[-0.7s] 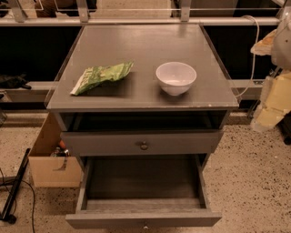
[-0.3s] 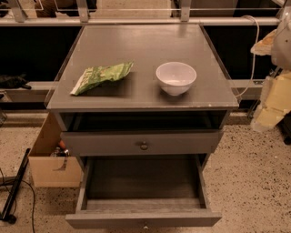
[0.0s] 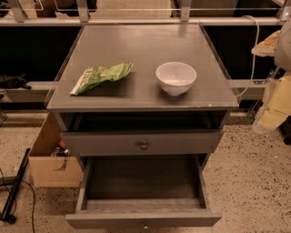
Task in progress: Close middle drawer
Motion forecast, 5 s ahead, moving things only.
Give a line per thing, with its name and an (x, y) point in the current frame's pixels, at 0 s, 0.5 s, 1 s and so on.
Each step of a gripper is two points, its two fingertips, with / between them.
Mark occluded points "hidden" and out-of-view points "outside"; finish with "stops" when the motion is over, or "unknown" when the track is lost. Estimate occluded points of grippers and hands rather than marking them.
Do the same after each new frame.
robot gripper: (252, 51)/(256, 130) (251, 87)/(248, 166) (241, 117)/(237, 186) (228, 145)/(227, 190) (224, 160)/(225, 178) (221, 170)/(221, 175) (212, 183)/(212, 188) (204, 195)/(205, 200) (199, 204)/(199, 208) (193, 214)/(193, 218) (188, 223)/(189, 227)

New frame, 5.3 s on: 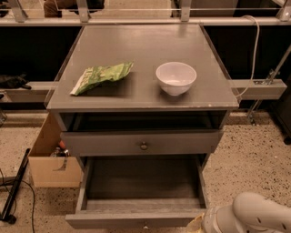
gray middle drawer: (144, 192) (144, 192) (144, 192) (144, 192) (144, 187) (144, 181) (144, 177) (144, 172) (144, 167) (144, 164) (144, 159)
robot gripper: (186, 229)/(187, 231) (181, 230)/(183, 231) (177, 231)/(179, 231) (176, 231)/(178, 231) (179, 219)/(180, 231) (177, 207)/(178, 226) (162, 204)/(163, 208) (158, 197)/(159, 201) (163, 195)/(164, 199) (172, 191)/(172, 203) (175, 175)/(172, 214)

